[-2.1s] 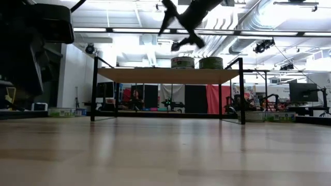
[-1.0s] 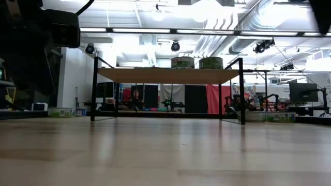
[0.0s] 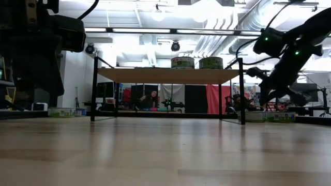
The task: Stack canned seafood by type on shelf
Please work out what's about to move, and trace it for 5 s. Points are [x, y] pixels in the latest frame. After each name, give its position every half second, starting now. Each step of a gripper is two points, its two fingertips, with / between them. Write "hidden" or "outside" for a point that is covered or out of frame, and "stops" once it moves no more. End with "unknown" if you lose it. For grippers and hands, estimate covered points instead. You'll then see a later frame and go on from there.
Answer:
green-labelled tuna can: [252, 117] [254, 117] [280, 119] [298, 121] [252, 123] [221, 123] [216, 123] [214, 123] [202, 115] [197, 107] [218, 123]
robot's left gripper: [57, 81]/[57, 81] [59, 81]/[59, 81] [61, 81]/[61, 81] [61, 81]/[61, 81] [84, 42]/[84, 42] [143, 21]/[143, 21] [204, 77]/[204, 77] [193, 96]/[193, 96] [176, 110]/[176, 110] [165, 120]/[165, 120] [153, 117]/[153, 117]
robot's right gripper: [260, 105]/[260, 105] [256, 115]/[256, 115] [290, 116]/[290, 116] [312, 118]/[312, 118] [267, 121]/[267, 121] [202, 48]/[202, 48] [289, 119]/[289, 119] [252, 132]/[252, 132] [224, 112]/[224, 112] [202, 78]/[202, 78] [194, 44]/[194, 44]

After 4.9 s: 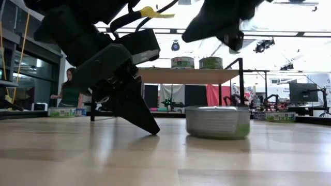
green-labelled tuna can: [218, 122] [217, 124] [206, 123] [195, 124] [191, 124] [180, 112] [178, 108] [179, 107] [179, 106] [187, 105] [199, 104]
robot's left gripper: [154, 122]/[154, 122] [194, 68]/[194, 68] [173, 117]/[173, 117] [149, 109]/[149, 109] [174, 100]/[174, 100] [164, 107]/[164, 107] [160, 100]/[160, 100] [149, 105]/[149, 105] [185, 69]/[185, 69] [158, 21]/[158, 21] [119, 34]/[119, 34]
robot's right gripper: [183, 42]/[183, 42] [262, 118]/[262, 118] [235, 116]/[235, 116] [229, 101]/[229, 101] [235, 115]/[235, 115] [208, 107]/[208, 107] [189, 74]/[189, 74] [195, 50]/[195, 50] [227, 79]/[227, 79] [191, 42]/[191, 43] [189, 59]/[192, 73]

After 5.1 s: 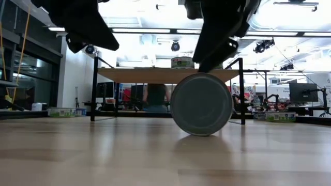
green-labelled tuna can: [202, 104] [204, 104] [197, 83] [184, 49] [186, 52] [187, 57] [188, 59] [189, 58] [183, 59] [177, 61] [172, 62]
robot's left gripper: [116, 36]/[116, 36] [114, 36]/[114, 36] [113, 39]/[113, 39] [117, 42]/[117, 42] [117, 43]/[117, 43] [117, 43]/[117, 43] [117, 43]/[117, 43] [117, 43]/[117, 43] [116, 43]/[116, 43] [116, 44]/[116, 44] [121, 46]/[121, 46]
robot's right gripper: [195, 65]/[199, 76] [202, 97]/[206, 105] [210, 61]/[211, 68] [194, 27]/[198, 35] [186, 47]/[189, 54] [185, 44]/[191, 60] [184, 47]/[194, 64] [187, 45]/[201, 59] [182, 45]/[196, 60] [172, 21]/[178, 30] [151, 43]/[151, 43]

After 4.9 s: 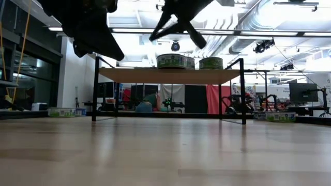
green-labelled tuna can: [172, 61] [174, 62] [175, 63] [177, 64] [178, 64] [180, 64] [181, 64] [183, 64] stops
robot's left gripper: [121, 47]/[121, 47] [120, 46]/[120, 46] [120, 46]/[120, 46] [119, 45]/[119, 45] [119, 46]/[119, 45] [119, 45]/[119, 45] [119, 45]/[119, 45] [119, 45]/[119, 45] [117, 45]/[117, 45] [110, 42]/[110, 42] [113, 43]/[113, 43]
robot's right gripper: [149, 40]/[149, 40] [157, 59]/[157, 59] [173, 61]/[173, 61] [162, 42]/[162, 42] [158, 53]/[158, 53] [160, 62]/[160, 62] [165, 64]/[165, 64] [168, 61]/[168, 61] [180, 27]/[180, 27] [327, 77]/[327, 77] outside

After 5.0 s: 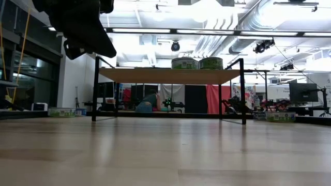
green-labelled tuna can: hidden hidden hidden hidden [188, 121] [187, 121] [186, 121] [182, 117] [174, 110] [167, 104] [167, 104]
robot's left gripper: [113, 43]/[113, 43] [112, 42]/[112, 42] [83, 39]/[83, 39] [81, 37]/[81, 37] [114, 36]/[114, 36] [165, 79]/[165, 79] [167, 95]/[167, 95] [164, 103]/[164, 103] [143, 117]/[143, 117] [141, 104]/[141, 104] [125, 38]/[125, 38]
robot's right gripper: outside outside outside outside [203, 85]/[203, 85] [237, 87]/[237, 87] [230, 111]/[230, 111] [210, 131]/[210, 131] [193, 92]/[193, 92] [186, 77]/[186, 77] [168, 24]/[168, 25]

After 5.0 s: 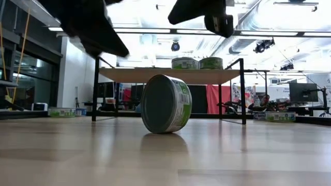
green-labelled tuna can: [167, 104] [167, 104] [163, 104] [163, 104] [154, 108] [143, 108] [140, 113] [144, 118] [150, 122] stops
robot's left gripper: [127, 42]/[127, 42] [118, 32]/[118, 32] [114, 34]/[114, 34] [104, 46]/[104, 46] [104, 53]/[104, 53] [105, 53]/[105, 53] [143, 71]/[143, 71] [139, 108]/[139, 108] [167, 61]/[167, 61] [135, 78]/[135, 78] [130, 90]/[130, 90]
robot's right gripper: [169, 24]/[169, 25] [157, 44]/[179, 72] [139, 73]/[170, 91] [160, 99]/[184, 104] [246, 70]/[246, 70] [234, 51]/[235, 53] [222, 65]/[223, 66] [217, 62]/[218, 63] [221, 48]/[222, 50] [202, 122]/[202, 122] [181, 123]/[181, 123]

